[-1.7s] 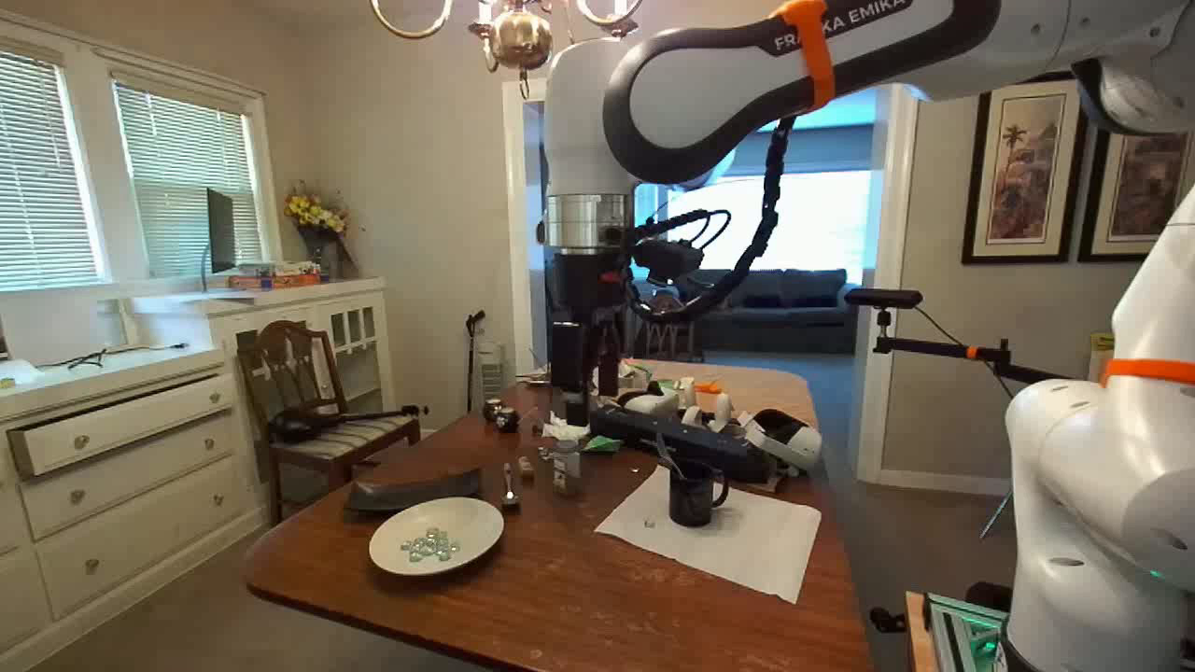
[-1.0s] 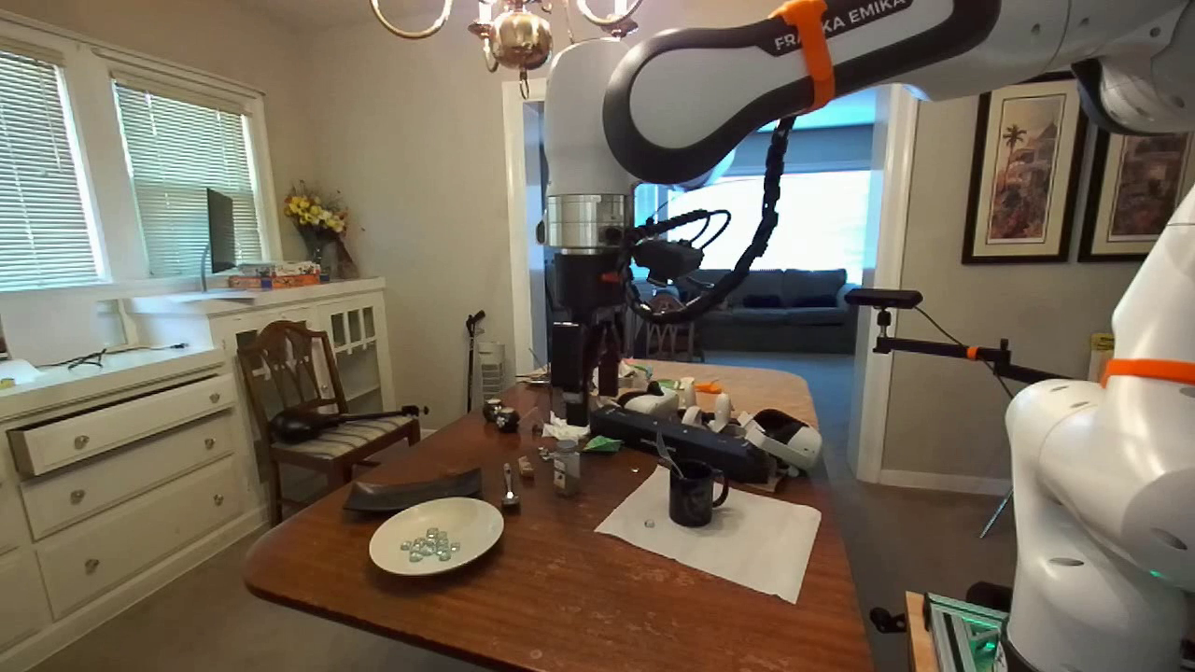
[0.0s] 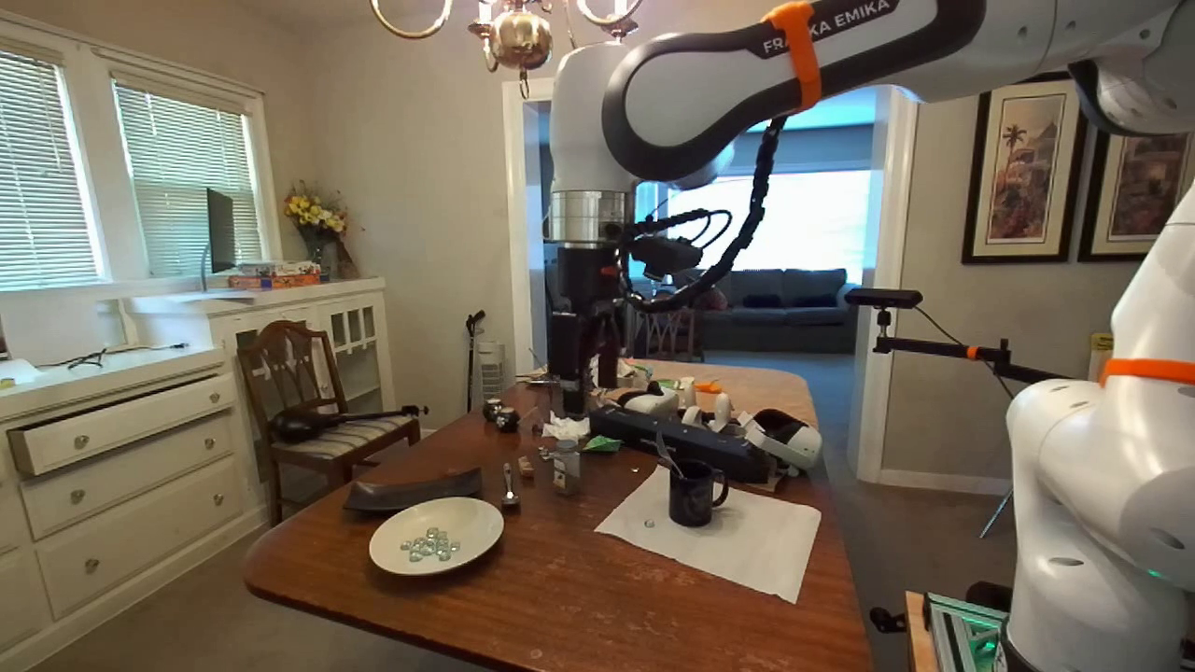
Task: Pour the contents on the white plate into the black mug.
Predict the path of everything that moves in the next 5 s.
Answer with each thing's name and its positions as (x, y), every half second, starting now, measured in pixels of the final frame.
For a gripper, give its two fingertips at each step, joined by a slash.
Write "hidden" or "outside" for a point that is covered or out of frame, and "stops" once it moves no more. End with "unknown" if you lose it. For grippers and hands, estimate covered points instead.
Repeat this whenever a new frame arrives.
gripper: (607, 387)/(578, 410) (596, 362)/(554, 362) (567, 362)/(520, 347) (556, 368)/(510, 353) (556, 369)/(509, 353) (554, 383)/(508, 370) (553, 421)/(510, 408) (541, 449)/(497, 438) (539, 455)/(497, 445) (524, 476)/(483, 467) (516, 484)/(475, 475)

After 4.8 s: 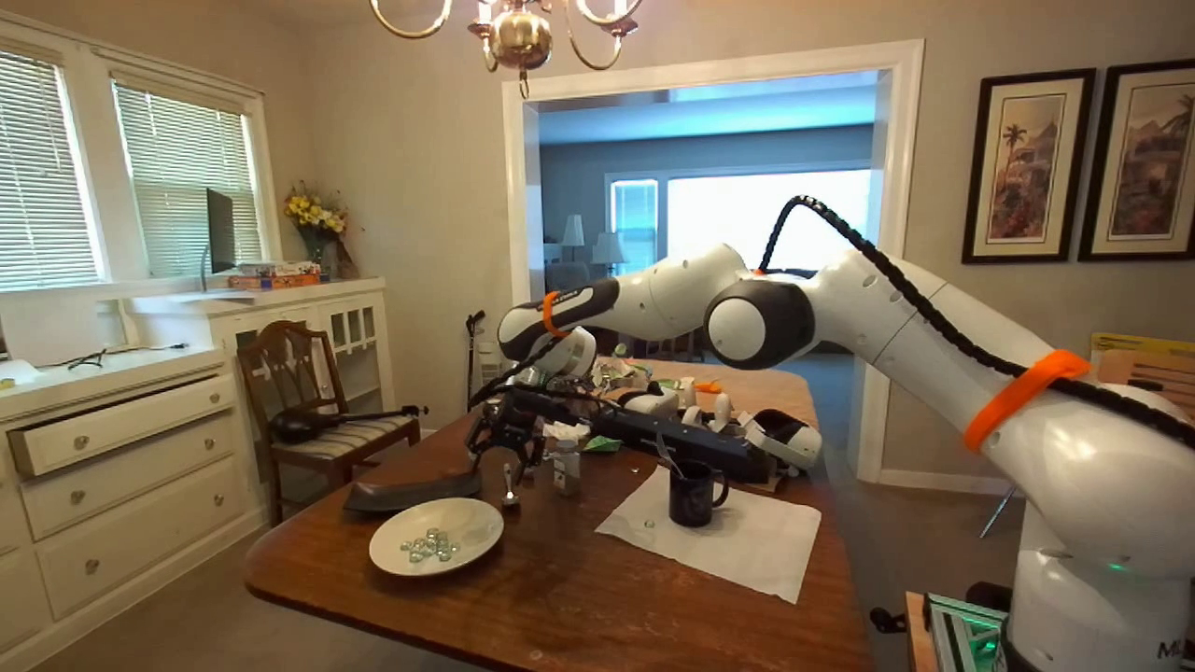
white plate: (437, 536) (437, 536) (437, 536) (437, 536) (437, 536) (437, 536) (437, 536) (437, 536) (431, 539) (421, 544) (415, 545)
gripper: (515, 485)/(475, 476) (514, 483)/(474, 475) (509, 496)/(471, 489) (503, 501)/(468, 494) (508, 505)/(477, 496) (501, 507)/(470, 498) (500, 507)/(469, 497) (499, 512)/(467, 506) (485, 524)/(460, 524) (478, 528)/(471, 528) (471, 519)/(467, 518)

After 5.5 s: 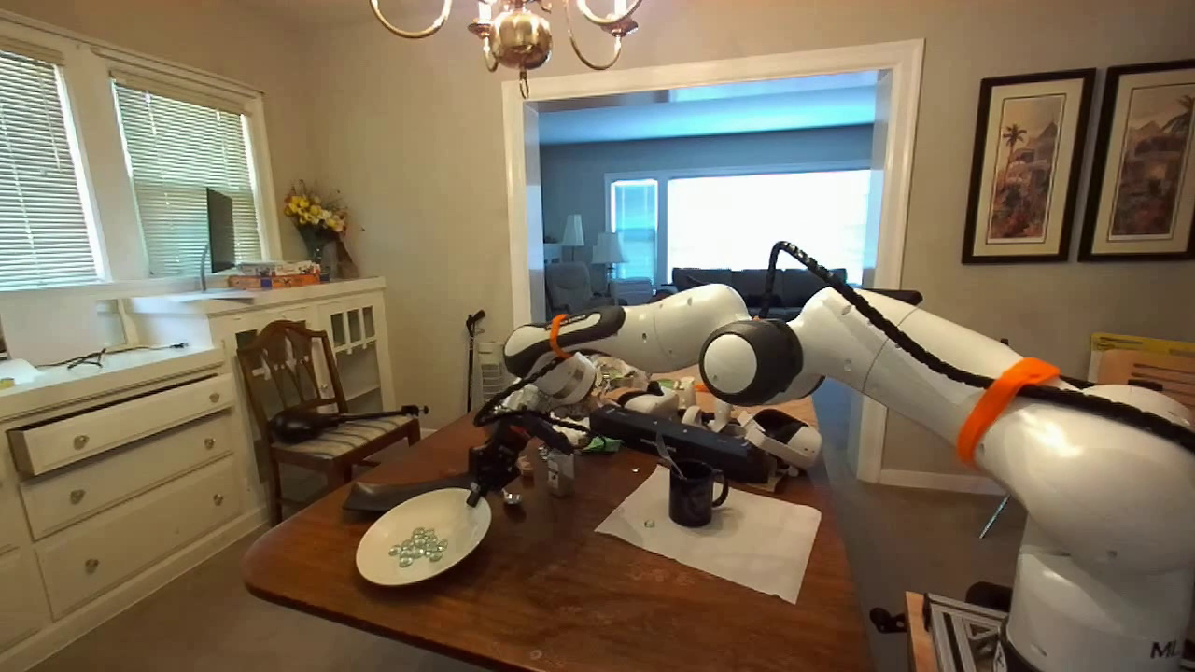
white plate: (424, 538) (434, 519) (443, 495) (463, 468) (493, 463) (492, 465) (513, 470) (541, 448) (568, 426) (597, 404) (637, 387)
clear glass beads: (418, 547) (428, 530) (436, 504) (457, 478) (485, 472) (485, 475) (506, 480) (532, 456) (558, 433) (586, 409) (627, 394)
small spice jar: (560, 470) (570, 468) (573, 467) (573, 467) (573, 467) (573, 467) (573, 467) (579, 466) (585, 465) stops
gripper: (476, 508)/(473, 507) (485, 499)/(483, 498) (495, 486)/(493, 484) (517, 458)/(515, 457) (547, 454)/(544, 452) (547, 456)/(544, 454) (566, 459)/(563, 458) (600, 447)/(598, 445) (626, 431)/(624, 429) (643, 406)/(641, 404) (695, 394)/(693, 392)

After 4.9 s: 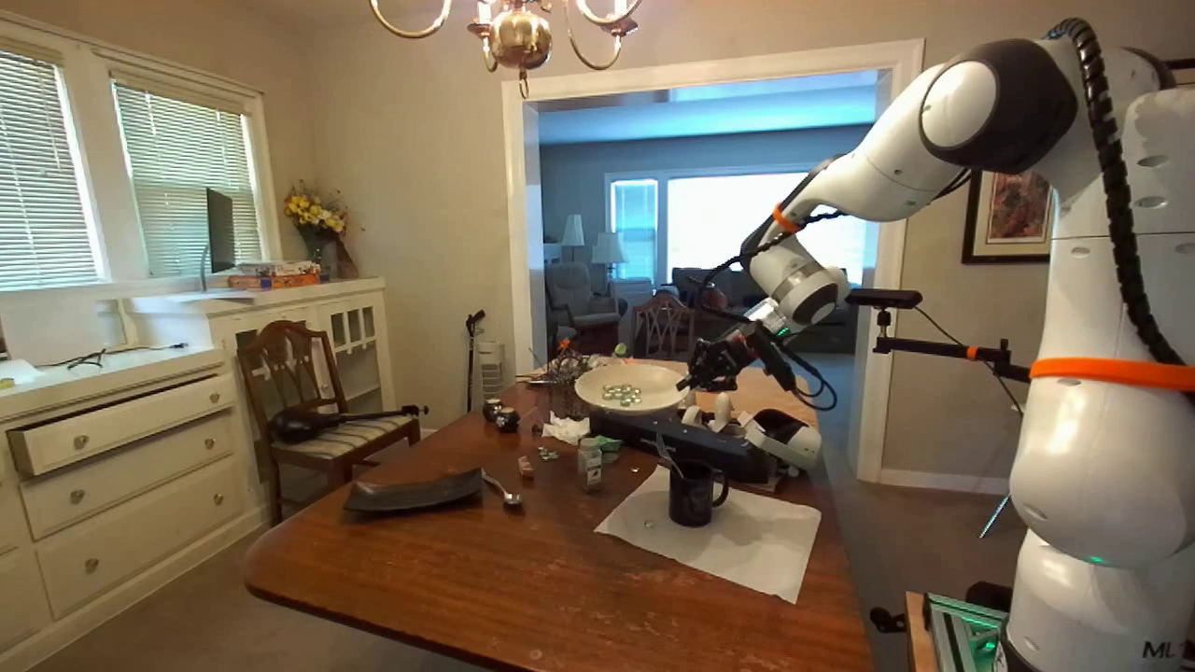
white plate: (631, 386) (654, 388) (670, 407) (688, 412) (693, 407) (703, 391) (716, 377) (715, 378) (713, 379) (720, 385) (727, 388)
clear glass beads: (622, 394) (643, 396) (661, 414) (678, 418) (682, 414) (691, 400) (701, 390) (698, 396) (696, 398) (704, 405) (710, 411)
gripper: (680, 394)/(678, 392) (704, 396)/(701, 394) (718, 412)/(716, 410) (737, 415)/(735, 413) (741, 412)/(739, 410) (748, 397)/(746, 395) (765, 381)/(762, 379) (762, 383)/(760, 381) (762, 383)/(760, 381) (766, 391)/(763, 389) (775, 387)/(773, 385)

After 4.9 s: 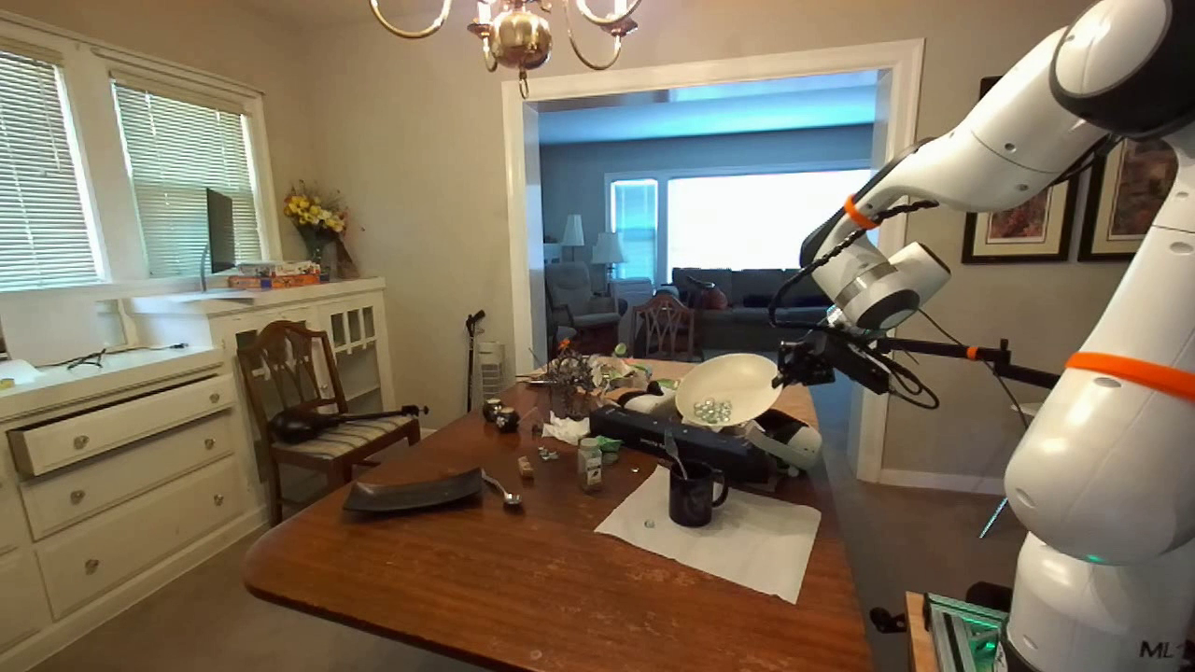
white plate: (728, 388) (717, 385) (716, 389) (716, 392) (722, 390) (727, 384) (728, 377) (724, 369) (721, 360) (689, 345) (633, 370)
clear glass beads: (711, 411) (698, 411) (698, 421) (700, 430) (704, 436) (706, 447) (700, 470) (695, 487) (691, 504) stops
gripper: (775, 388)/(773, 386) (763, 379)/(760, 378) (757, 379)/(754, 378) (761, 380)/(758, 380) (765, 376)/(762, 376) (774, 368)/(771, 368) (772, 359)/(769, 359) (768, 359)/(765, 358) (771, 353)/(768, 351) (740, 351)/(738, 348) (686, 371)/(684, 368)

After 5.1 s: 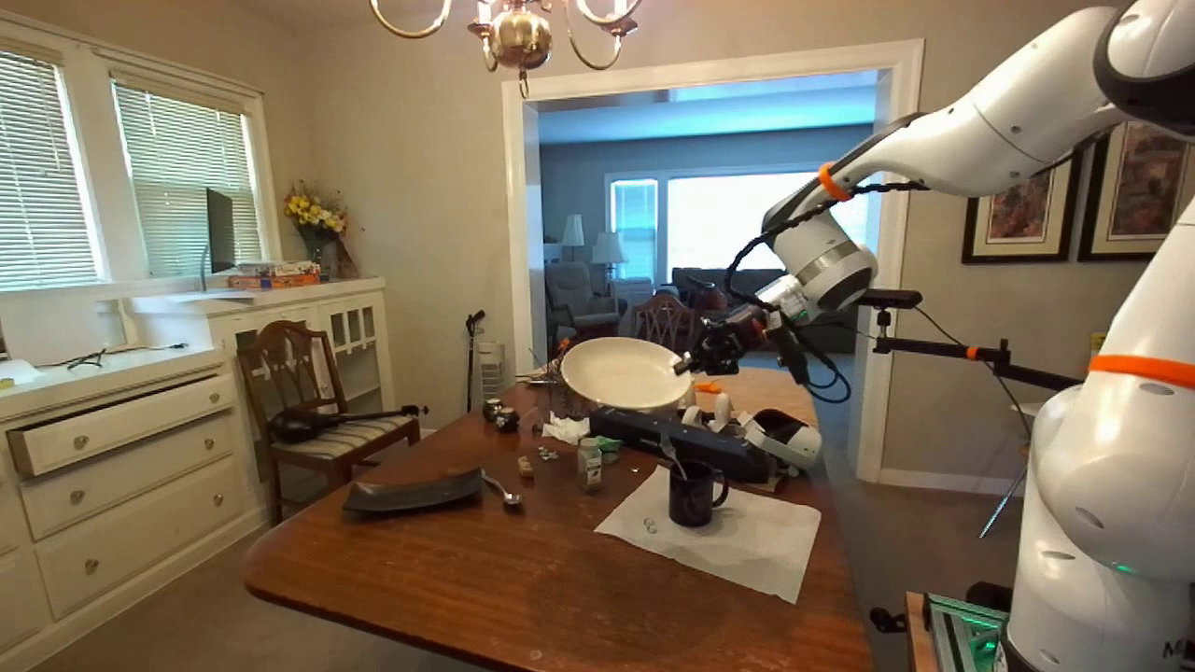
white plate: (625, 373) (586, 420) (560, 449) (541, 471) (536, 485) (528, 498) (503, 506) (471, 510) (449, 525) (437, 535) (428, 534)
gripper: (679, 376)/(677, 374) (637, 412)/(635, 410) (614, 439)/(612, 438) (591, 457)/(588, 456) (584, 460)/(583, 458) (582, 484)/(580, 483) (553, 488)/(551, 486) (523, 492)/(520, 491) (501, 507)/(499, 505) (493, 519)/(490, 518) (479, 513)/(477, 512)

